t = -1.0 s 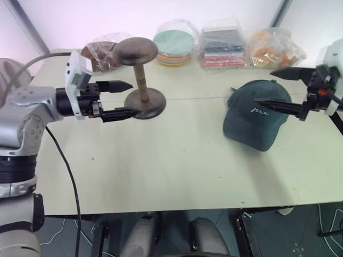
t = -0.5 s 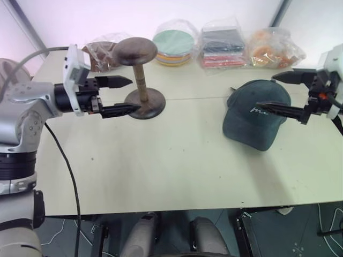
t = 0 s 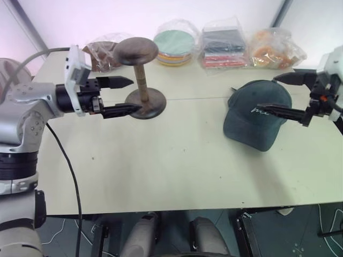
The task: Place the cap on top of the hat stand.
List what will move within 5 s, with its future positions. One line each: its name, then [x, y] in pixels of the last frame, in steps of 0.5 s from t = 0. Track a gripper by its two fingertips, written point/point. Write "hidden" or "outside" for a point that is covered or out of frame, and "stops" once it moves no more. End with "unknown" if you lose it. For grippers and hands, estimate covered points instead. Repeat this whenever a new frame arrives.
dark green baseball cap: [257, 114] [257, 114] [257, 114] [257, 114] [257, 114] [257, 114] [257, 113] [257, 112] [255, 107] [256, 93] [246, 16]
left gripper: [134, 82]/[143, 107] [139, 89]/[148, 112] [143, 96]/[152, 119] [142, 101]/[151, 124] [138, 104]/[148, 126] [134, 103]/[145, 125] [134, 103]/[145, 125] [133, 102]/[144, 124] [133, 101]/[144, 124] [133, 99]/[144, 121] [127, 95]/[139, 116]
right gripper: [273, 78]/[257, 105] [265, 100]/[250, 128] [266, 109]/[245, 134] [268, 130]/[246, 150] [267, 136]/[246, 154] [269, 132]/[250, 148] [276, 131]/[260, 146] [270, 135]/[263, 142] [268, 132]/[265, 135] [274, 115]/[271, 119] [272, 49]/[269, 55]

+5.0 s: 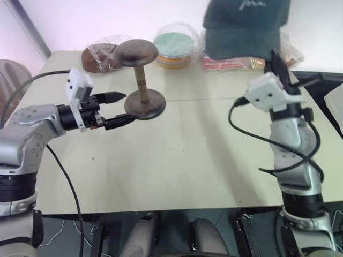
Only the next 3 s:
dark green baseball cap: [246, 16] [177, 12] [147, 19] [134, 32] [132, 57] [137, 76] [139, 77]
left gripper: [127, 95]/[139, 116] [116, 89]/[131, 107] [113, 93]/[129, 110] [109, 94]/[127, 110] [110, 95]/[128, 112] [110, 98]/[127, 115] [99, 95]/[116, 114]
right gripper: [272, 49]/[269, 55] [209, 46]/[206, 52] [180, 49]/[177, 55] [166, 58]/[163, 64] [161, 79]/[160, 85] [159, 79]/[151, 109] [169, 99]/[161, 124]

